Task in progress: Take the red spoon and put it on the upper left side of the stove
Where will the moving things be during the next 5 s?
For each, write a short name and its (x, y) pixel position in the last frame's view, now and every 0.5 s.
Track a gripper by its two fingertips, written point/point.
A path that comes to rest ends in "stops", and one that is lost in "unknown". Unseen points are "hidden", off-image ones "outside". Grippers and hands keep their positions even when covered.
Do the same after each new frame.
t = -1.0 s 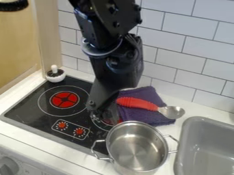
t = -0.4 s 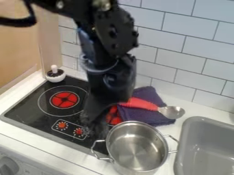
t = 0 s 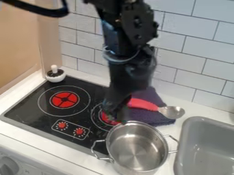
red-handled spoon: (151, 107) (151, 107) (151, 107) (151, 107) (151, 108) (150, 108) (149, 99) (147, 87) (124, 72) (96, 59) (84, 66)
black robot gripper: (109, 119)/(124, 122) (126, 117)/(134, 113) (137, 114)/(143, 107) (140, 113)/(146, 103) (140, 114)/(145, 104) (138, 114)/(141, 105) (134, 103)/(138, 96) (129, 90)/(134, 85) (106, 75)/(111, 72) (81, 62)/(85, 58) (71, 69)/(75, 65)

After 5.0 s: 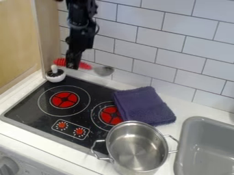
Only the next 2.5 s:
red-handled spoon: (84, 66) (82, 72) (81, 78) (81, 82) (81, 84) (81, 84)
white and black toy mushroom: (56, 75) (56, 74) (57, 73) (63, 72) (81, 71) (81, 71)
black robot gripper: (71, 69)/(75, 65) (68, 75)/(72, 70) (64, 81)/(69, 76) (62, 77)/(68, 75) (56, 55)/(65, 57) (53, 52)/(63, 54)

